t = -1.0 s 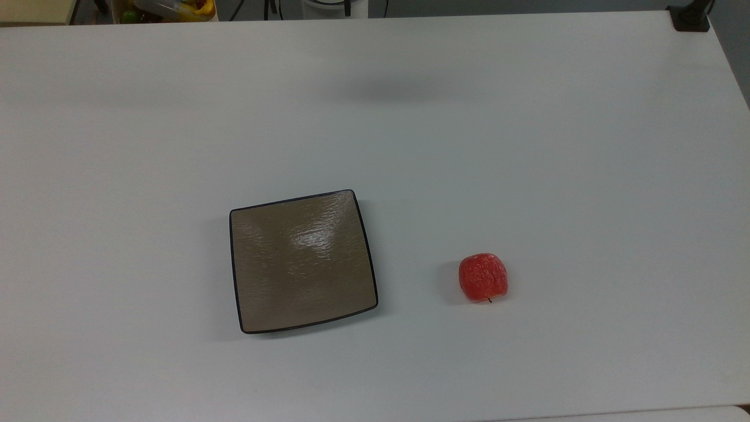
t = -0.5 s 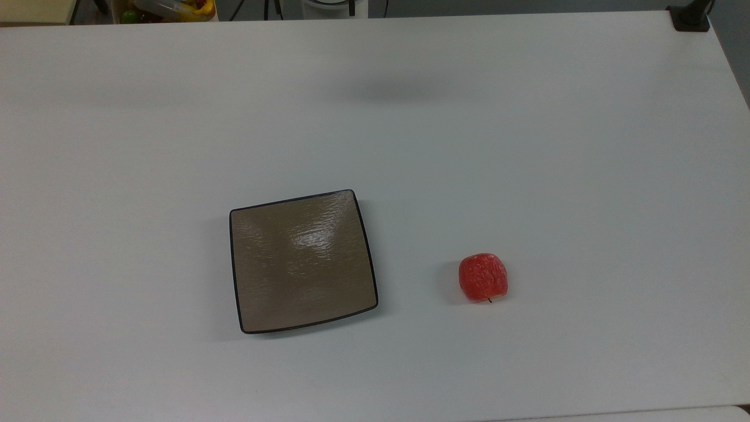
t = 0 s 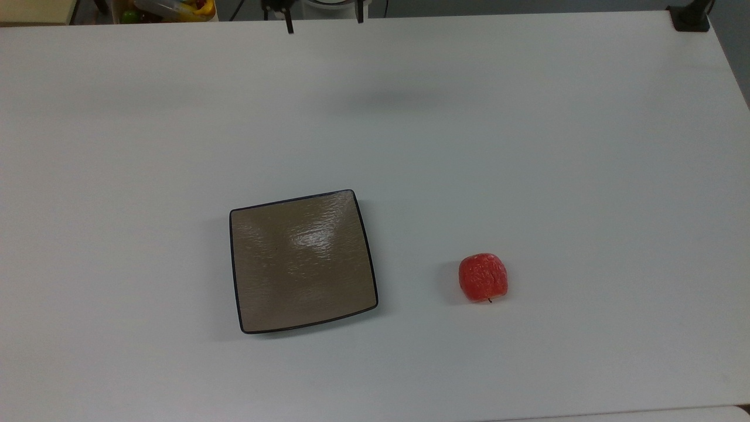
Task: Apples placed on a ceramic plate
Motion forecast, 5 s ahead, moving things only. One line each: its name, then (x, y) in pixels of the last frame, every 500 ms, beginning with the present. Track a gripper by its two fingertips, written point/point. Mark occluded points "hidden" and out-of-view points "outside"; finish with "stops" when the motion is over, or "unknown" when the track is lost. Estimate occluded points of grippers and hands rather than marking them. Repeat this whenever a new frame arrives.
red apple: (483, 277) (483, 277) (483, 277) (483, 277) (483, 277) (479, 278) (480, 280) (477, 273) (454, 245) (392, 221) (324, 218)
gripper: (292, 28)/(356, 19) (343, 121)/(399, 100) (408, 197)/(465, 180) (442, 259)/(502, 247) (458, 283)/(514, 272) (455, 288)/(507, 276) (459, 291)/(501, 281) (461, 292)/(504, 284) (431, 249)/(482, 244) (362, 226)/(415, 223) (297, 223)/(348, 220)

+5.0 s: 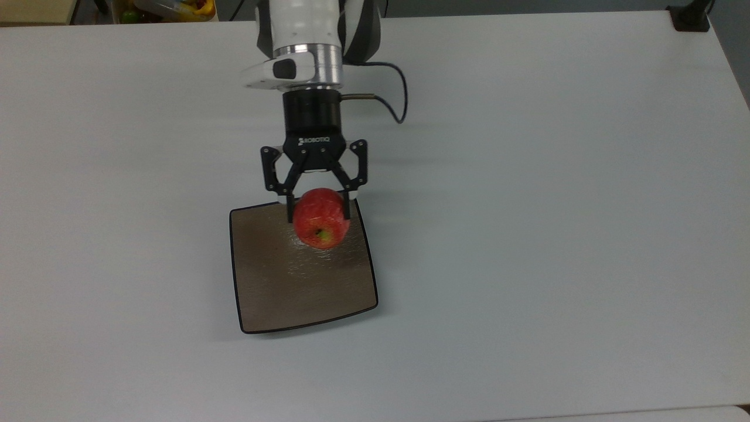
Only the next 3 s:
red apple: (321, 218) (305, 233) (306, 250) (309, 257) (311, 263) stops
gripper: (294, 224)/(345, 220) (281, 238)/(327, 236) (282, 255)/(328, 253) (284, 263)/(329, 260) (275, 261)/(333, 258) (262, 236)/(325, 238) (300, 147)/(360, 165)

